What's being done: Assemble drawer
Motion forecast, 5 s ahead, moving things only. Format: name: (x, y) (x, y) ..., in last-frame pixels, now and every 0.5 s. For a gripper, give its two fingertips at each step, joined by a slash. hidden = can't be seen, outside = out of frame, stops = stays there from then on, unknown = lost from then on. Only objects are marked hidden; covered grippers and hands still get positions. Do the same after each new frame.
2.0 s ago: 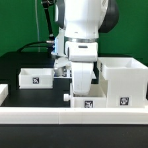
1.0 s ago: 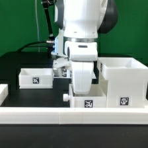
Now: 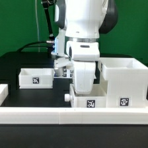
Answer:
gripper: (78, 98)/(78, 97) (78, 98)/(78, 97) (77, 98)/(77, 97) (81, 98)/(81, 97) (79, 98)/(79, 97) (80, 98)/(80, 97) (80, 98)/(80, 97) (80, 97)/(80, 97) (79, 97)/(79, 96) (80, 97)/(80, 96) (82, 98)/(82, 97)

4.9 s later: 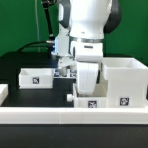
white drawer with knob: (91, 99) (93, 99) (94, 99) (94, 99) (94, 99) (94, 99) (94, 99) (94, 99) (94, 99) (97, 99) (101, 99)
gripper: (81, 97)/(81, 97) (83, 98)/(83, 97) (86, 97)/(84, 89) (79, 84)/(78, 77) (69, 88)/(68, 80) (57, 97)/(56, 87) (61, 100)/(60, 91) (63, 99)/(62, 93) (68, 103)/(66, 95) (77, 104)/(76, 96) (83, 104)/(81, 96)

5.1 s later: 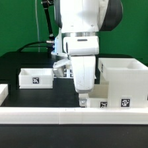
white drawer with knob: (102, 99) (102, 99) (111, 99) (113, 99) (114, 99) (115, 97) (115, 98) (115, 98) stops
gripper: (83, 104)/(81, 97) (83, 105)/(80, 97) (93, 107)/(88, 99) (96, 107)/(91, 98) (96, 106)/(92, 98) (98, 105)/(93, 96) (80, 103)/(78, 95) (61, 85)/(64, 81) (53, 81)/(57, 77) (51, 81)/(58, 78) (40, 74)/(58, 73)

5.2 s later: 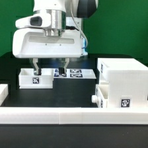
white drawer with knob: (36, 78) (36, 78) (36, 78) (36, 78) (36, 78) (36, 78) (36, 78) (36, 78) (37, 79) (45, 75) (53, 73)
gripper: (39, 75)/(59, 74) (36, 73)/(57, 72) (39, 71)/(60, 69) (42, 69)/(63, 67) (39, 69)/(59, 67) (39, 71)/(59, 69) (40, 77)/(59, 76) (40, 80)/(58, 78) (48, 79)/(52, 79) (55, 76)/(57, 76) (65, 72)/(66, 72)

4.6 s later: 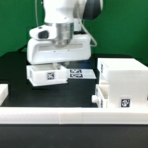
white drawer with knob: (47, 74) (55, 73) (59, 76) (64, 79) (68, 80) (73, 81) (76, 82) (78, 82) (82, 82) (84, 83) (85, 83)
gripper: (59, 75)/(60, 74) (66, 72)/(67, 72) (66, 73)/(67, 73) (63, 76)/(63, 76) (60, 77)/(60, 76) (63, 79)/(63, 78) (66, 79)/(66, 79) (68, 79)/(68, 79) (72, 80)/(72, 80) (74, 80)/(74, 80) (75, 80)/(75, 80)

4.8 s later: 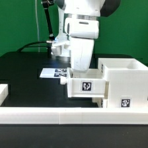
white drawer with knob: (85, 83) (85, 83) (85, 84) (86, 84) (88, 85) (89, 85) (90, 85) stops
gripper: (75, 80)/(75, 80) (76, 81)/(75, 80) (75, 80)/(75, 80) (76, 80)/(76, 80) (77, 81)/(76, 81) (78, 81)/(78, 81) (81, 81)/(81, 81) (81, 81)/(81, 81) (82, 82)/(81, 77) (75, 73)/(73, 66) (58, 69)/(58, 63)

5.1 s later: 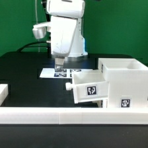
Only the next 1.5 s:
gripper: (58, 70)/(58, 63) (56, 81)/(56, 72) (44, 83)/(46, 75) (44, 85)/(45, 80)

